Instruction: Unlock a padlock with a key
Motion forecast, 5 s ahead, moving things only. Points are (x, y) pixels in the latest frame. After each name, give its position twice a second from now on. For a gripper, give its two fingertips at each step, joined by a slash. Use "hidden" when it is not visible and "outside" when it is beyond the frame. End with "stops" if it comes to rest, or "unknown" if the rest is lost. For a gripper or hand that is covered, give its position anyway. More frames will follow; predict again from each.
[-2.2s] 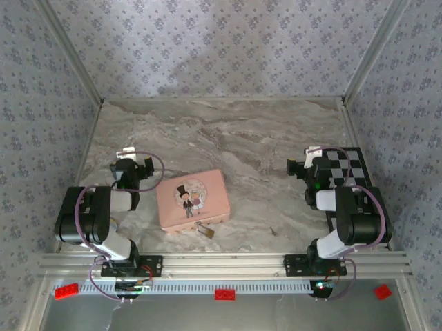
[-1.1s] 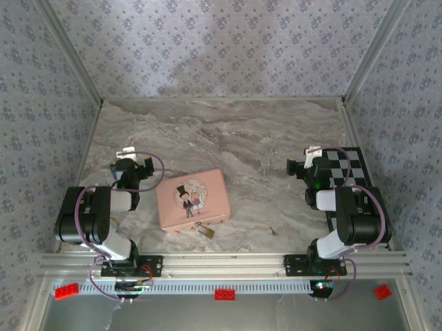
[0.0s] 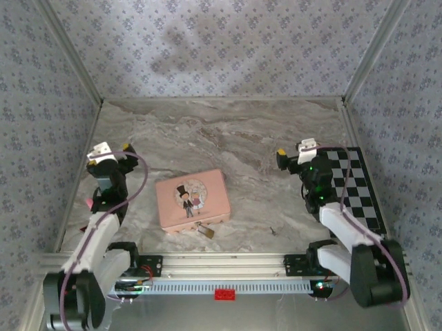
small metal key: (274, 231) (274, 231) (274, 231) (274, 231) hidden hidden hidden hidden hidden hidden (238, 161)
robot's left gripper: (99, 156)/(124, 144) (107, 173)/(126, 158) (170, 180)/(191, 183) (176, 179)/(198, 188) (174, 177)/(196, 185) (174, 177)/(197, 185) (175, 178)/(197, 186) (176, 178)/(198, 187) (174, 178)/(197, 186) (177, 167)/(199, 172) (200, 159)/(213, 160)
robot's right gripper: (283, 148)/(309, 143) (290, 147)/(312, 151) (254, 196)/(277, 195) (265, 225)/(282, 228) (277, 236)/(285, 240) (274, 231)/(281, 234) (275, 232)/(280, 235) (277, 233)/(280, 234) (271, 219)/(272, 219) (253, 168)/(253, 168) (241, 156)/(241, 156)

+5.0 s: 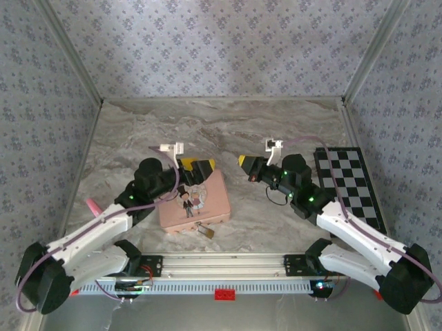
small metal key: (238, 161) (228, 159) hidden hidden hidden hidden hidden hidden hidden (220, 167) (219, 169)
robot's left gripper: (199, 159)/(213, 160) (220, 162)/(227, 158) (228, 160)/(230, 155) (229, 161)/(231, 156) (229, 162)/(231, 156) (231, 165)/(234, 158) (230, 163)/(233, 157) (230, 164)/(234, 159) (224, 166)/(232, 172) (217, 168)/(225, 179) (218, 167)/(223, 174)
robot's right gripper: (241, 156)/(241, 156) (231, 154)/(231, 154) (223, 154)/(224, 154) (225, 153)/(225, 153) (231, 155)/(231, 154) (222, 157)/(223, 157) (228, 156)/(228, 156) (229, 158)/(229, 157) (227, 158)/(227, 158) (221, 162)/(221, 162) (220, 164)/(220, 164)

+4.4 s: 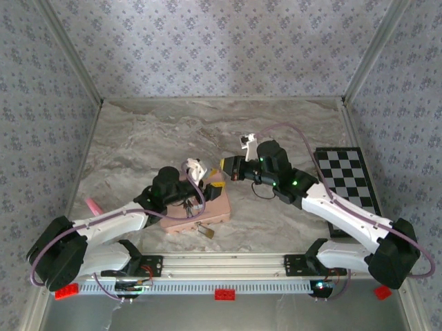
small metal key: (220, 166) (219, 168) (218, 170) (218, 170) (218, 169) (217, 175) (216, 181) (215, 184) (215, 185) (219, 181) (224, 176)
robot's left gripper: (217, 170)/(225, 182) (218, 166)/(224, 174) (220, 171)/(222, 175) (221, 173)/(221, 174) (214, 174)/(214, 174) (209, 176)/(209, 176) (208, 175)/(208, 175) (212, 181)/(212, 181) (213, 183)/(214, 184) (214, 183)/(214, 183) (207, 172)/(211, 180)
robot's right gripper: (221, 160)/(221, 160) (220, 164)/(220, 164) (219, 164)/(220, 164) (219, 165)/(219, 165) (220, 164)/(225, 164) (215, 174)/(218, 177) (218, 179)/(221, 182) (216, 180)/(220, 184) (214, 183)/(217, 186) (216, 184)/(217, 185) (226, 172)/(226, 172)

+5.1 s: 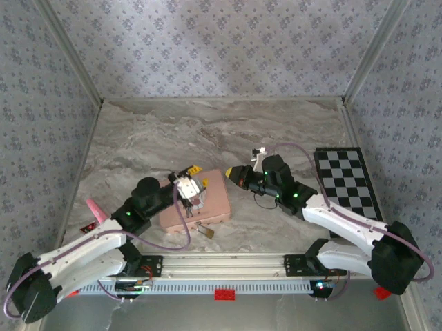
pink tin box: (193, 201) (193, 201) (193, 201) (193, 201) (194, 196) (203, 176) (213, 155) stops
brass padlock: (206, 231) (206, 231) (206, 231) (206, 231) (205, 228) (207, 207) (209, 185) stops
small metal key: (225, 175) (227, 181) (235, 181) (244, 179) (247, 179) (248, 179) (248, 179) (244, 181) stops
robot's left gripper: (201, 168)/(207, 176) (167, 169)/(178, 170) (162, 202)/(177, 201) (151, 225)/(177, 223) (164, 224)/(189, 226) (170, 193)/(193, 195) (183, 174)/(205, 176) (196, 188)/(212, 189) (207, 182)/(218, 183) stops
robot's right gripper: (227, 171)/(227, 171) (229, 181)/(230, 181) (241, 178)/(241, 178) (247, 178)/(247, 178) (250, 178)/(250, 178) (251, 178)/(251, 178) (252, 178)/(252, 178) (246, 181)/(247, 181) stops

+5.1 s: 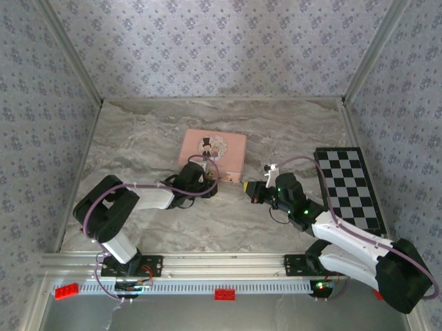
small metal key: (242, 183) (242, 183) (240, 184) (239, 185) (236, 192) (233, 195) (228, 196) (224, 195) (222, 192) stops
robot's right gripper: (245, 183)/(245, 183) (245, 183)/(245, 183) (245, 183)/(245, 183) (244, 183)/(244, 183) (235, 192)/(235, 192) (238, 191)/(238, 191) (231, 196)/(231, 196) (227, 197)/(227, 197) (225, 190)/(225, 190) stops

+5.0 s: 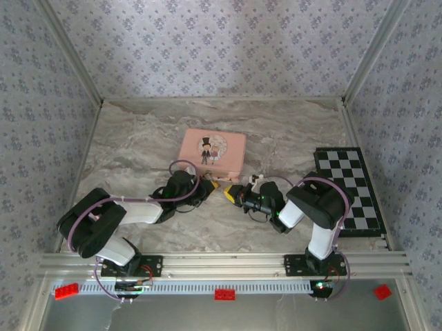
pink tin box: (212, 155) (209, 155) (208, 154) (208, 154) (208, 154) (206, 156) (202, 160) (202, 157) (201, 154) (200, 151) (200, 150)
brass padlock: (213, 182) (208, 182) (205, 181) (205, 182) (206, 182) (205, 184) (204, 190) (207, 186) (207, 182) (206, 179) (204, 178)
small metal key: (222, 190) (225, 193) (226, 194) (226, 194) (226, 194) (225, 194) (221, 194) (219, 194) (216, 193) (214, 191) (213, 189)
robot's left gripper: (217, 185)/(217, 185) (214, 185)/(214, 185) (207, 186)/(207, 186) (202, 187)/(209, 186) (199, 178)/(208, 178) (207, 176)/(209, 176) (207, 183)/(208, 183) (209, 180)/(210, 179) (210, 176)/(211, 175) (209, 172)/(209, 172) (208, 171)/(209, 170)

